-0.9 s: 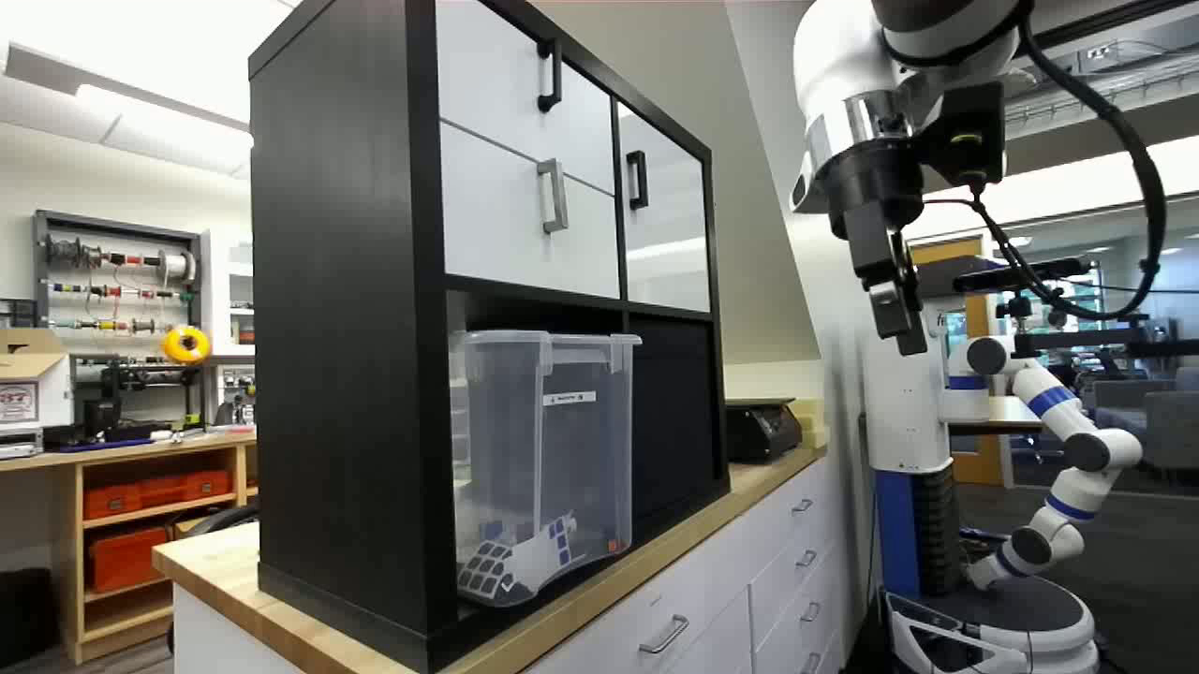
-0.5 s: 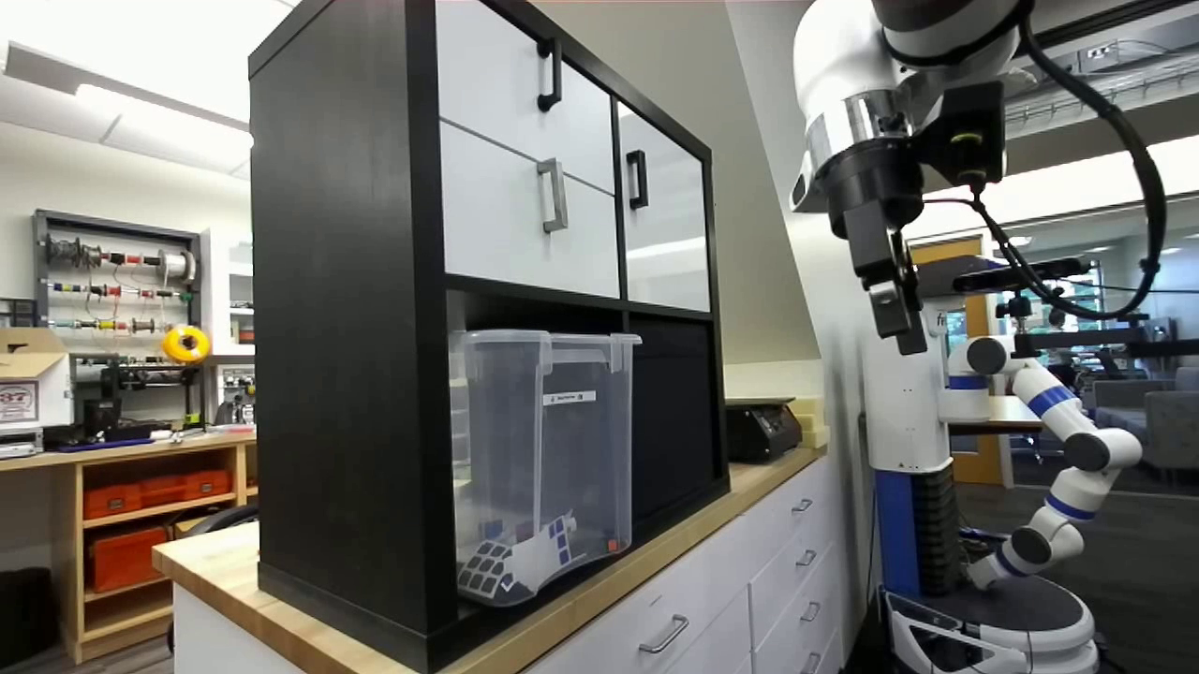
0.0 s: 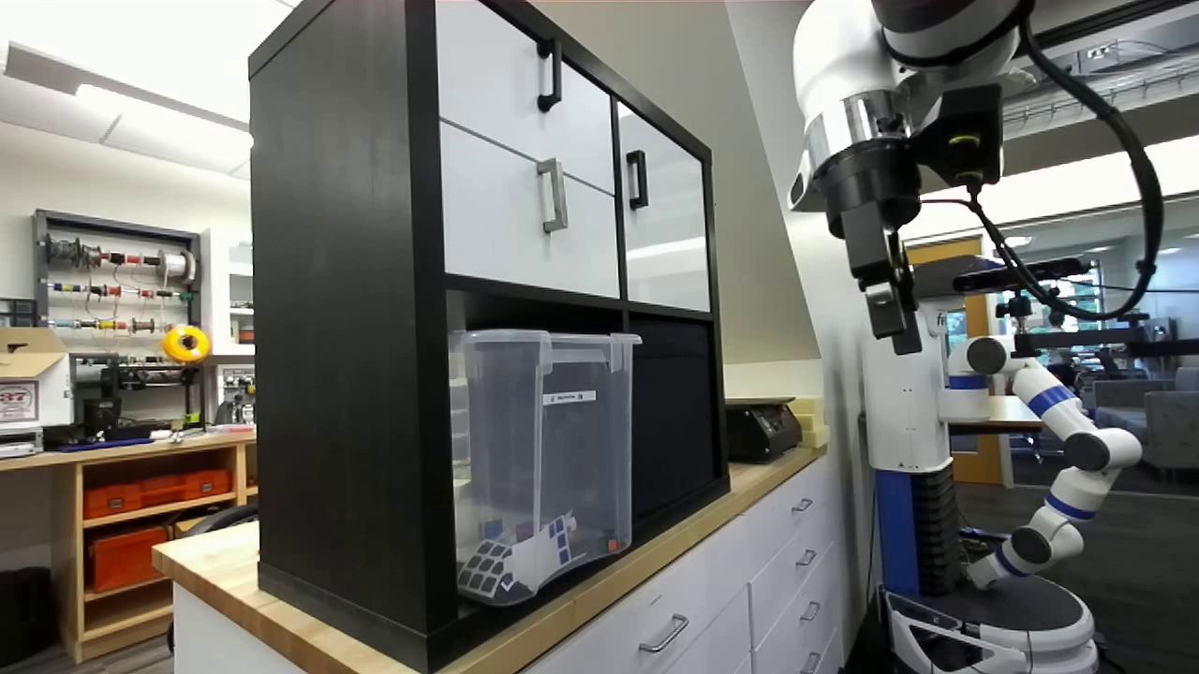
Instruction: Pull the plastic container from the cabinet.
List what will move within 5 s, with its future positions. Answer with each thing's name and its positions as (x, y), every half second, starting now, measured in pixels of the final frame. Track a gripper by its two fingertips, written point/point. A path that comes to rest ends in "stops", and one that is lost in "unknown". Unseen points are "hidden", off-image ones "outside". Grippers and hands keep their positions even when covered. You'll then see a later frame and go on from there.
gripper: (907, 354)/(889, 338) (843, 372)/(826, 362) (765, 381)/(760, 379) (714, 365)/(719, 370) (712, 364)/(718, 369) (680, 357)/(699, 367) (640, 332)/(668, 351) (611, 297)/(638, 324) (593, 295)/(623, 327) (569, 314)/(595, 349) (541, 322)/(564, 358)

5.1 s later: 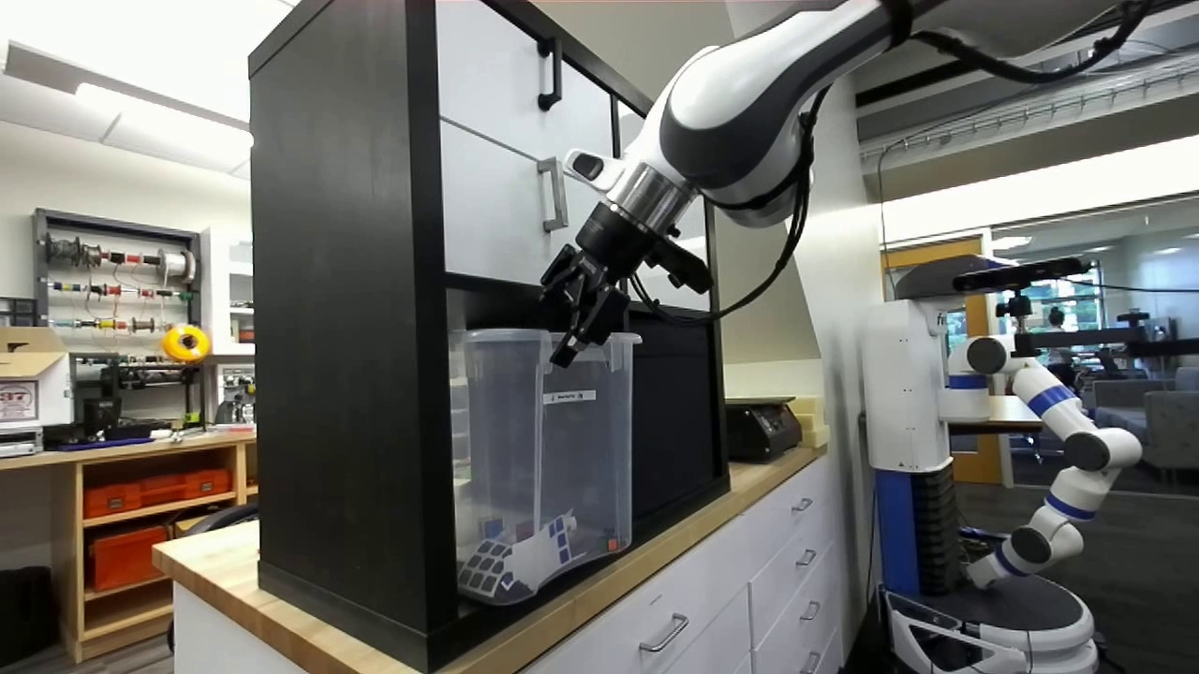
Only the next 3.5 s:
clear plastic container: (528, 462) (528, 461) (528, 459) (542, 460) (564, 462) (572, 463) stops
Rubik's cube: (491, 569) (492, 567) (494, 564) (518, 568) (558, 575) (572, 579) (586, 582) (586, 582)
gripper: (535, 328)/(557, 364) (527, 351)/(538, 371) (529, 351)/(541, 371) (558, 352)/(573, 372) (597, 350)/(616, 370) (628, 348)/(650, 369) (649, 322)/(692, 359) (658, 294)/(698, 326)

